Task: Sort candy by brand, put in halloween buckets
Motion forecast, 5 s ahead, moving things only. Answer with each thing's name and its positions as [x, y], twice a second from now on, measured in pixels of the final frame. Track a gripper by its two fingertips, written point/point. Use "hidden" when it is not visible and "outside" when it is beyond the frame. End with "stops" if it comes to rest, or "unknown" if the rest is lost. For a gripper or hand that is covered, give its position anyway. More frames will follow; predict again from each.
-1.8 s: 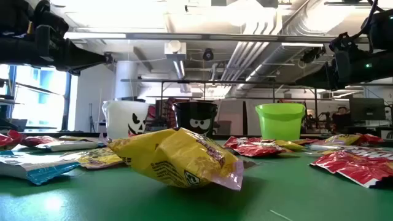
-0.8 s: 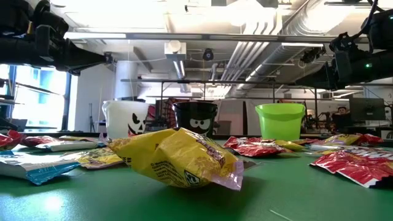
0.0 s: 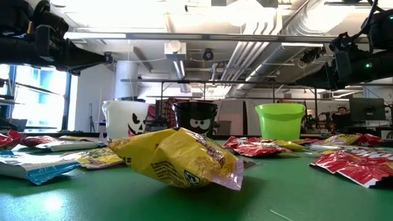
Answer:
robot's left gripper: [106, 59]/[106, 59] [107, 61]/[107, 61] [107, 59]/[107, 59] [106, 27]/[106, 27] [118, 21]/[118, 21] [126, 34]/[125, 33] [132, 31]/[130, 28] [139, 21]/[138, 19] [144, 25]/[144, 25] [161, 46]/[161, 46] [167, 77]/[167, 77]

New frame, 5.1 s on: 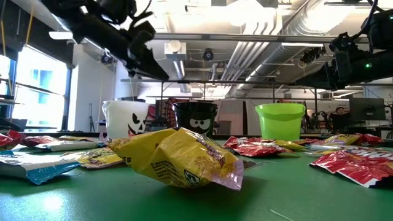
robot's left gripper: [169, 80]/[169, 80] [177, 95]/[177, 95] [181, 103]/[181, 102] [180, 122]/[181, 123] [184, 137]/[184, 139] [182, 138]/[182, 140] [183, 138]/[183, 138] [189, 135]/[189, 136] [187, 134]/[187, 137] [186, 138]/[185, 141] [188, 138]/[187, 139]

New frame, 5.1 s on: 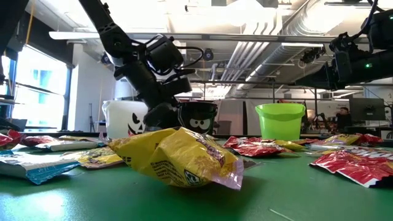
red Skittles packet: hidden [201, 134] hidden hidden hidden [203, 139] [201, 128] [198, 110] [195, 91] [191, 91] [190, 104]
robot's left gripper: [188, 139]/[188, 139] [191, 122]/[191, 122] [191, 110]/[190, 111] [193, 129]/[193, 131] [190, 136]/[189, 140] [188, 141]/[187, 143] [189, 134]/[189, 134] [192, 95]/[192, 95] [192, 73]/[192, 73] [191, 79]/[191, 79] [194, 96]/[194, 96]

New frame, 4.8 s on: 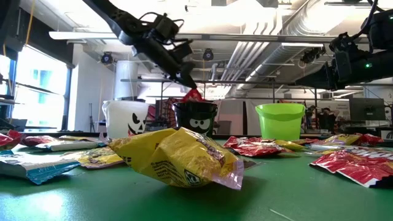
red Skittles packet: [193, 101] [187, 108] hidden hidden hidden hidden hidden hidden hidden hidden hidden
robot's left gripper: [196, 89]/[196, 89] [191, 99]/[191, 99] [193, 97]/[194, 97] [200, 91]/[200, 91] [207, 103]/[207, 103] [212, 101]/[212, 101] [215, 101]/[215, 101] [224, 73]/[224, 73] [237, 64]/[237, 64] [248, 70]/[248, 70] [253, 71]/[253, 71]

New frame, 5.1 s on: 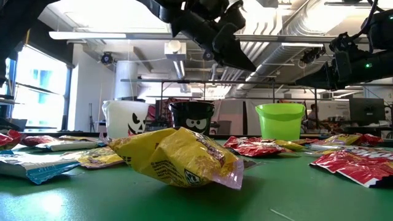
red candy packet: [238, 143] [238, 143] [238, 143] [238, 143] [238, 143] [238, 143] [238, 143] [238, 143] [241, 138] [243, 122] [240, 97]
robot's left gripper: [255, 69]/[255, 69] [263, 63]/[263, 63] [263, 81]/[263, 81] [276, 93]/[276, 93] [282, 91]/[283, 90] [269, 117]/[270, 117] [249, 130]/[247, 134] [249, 143]/[245, 145] [247, 142]/[247, 143] [248, 124]/[248, 124] [242, 95]/[242, 95]

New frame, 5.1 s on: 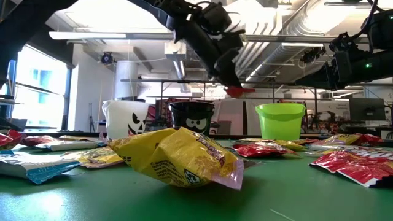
red candy packet: [239, 92] [219, 92] hidden hidden hidden hidden hidden hidden hidden hidden hidden
robot's left gripper: [239, 91]/[239, 91] [220, 88]/[221, 88] [198, 98]/[198, 99] [193, 110]/[193, 111] [193, 112]/[194, 112] [195, 108]/[196, 108] [209, 95]/[209, 95] [224, 87]/[224, 87] [226, 74]/[226, 74] [208, 62]/[208, 62] [203, 68]/[203, 68]

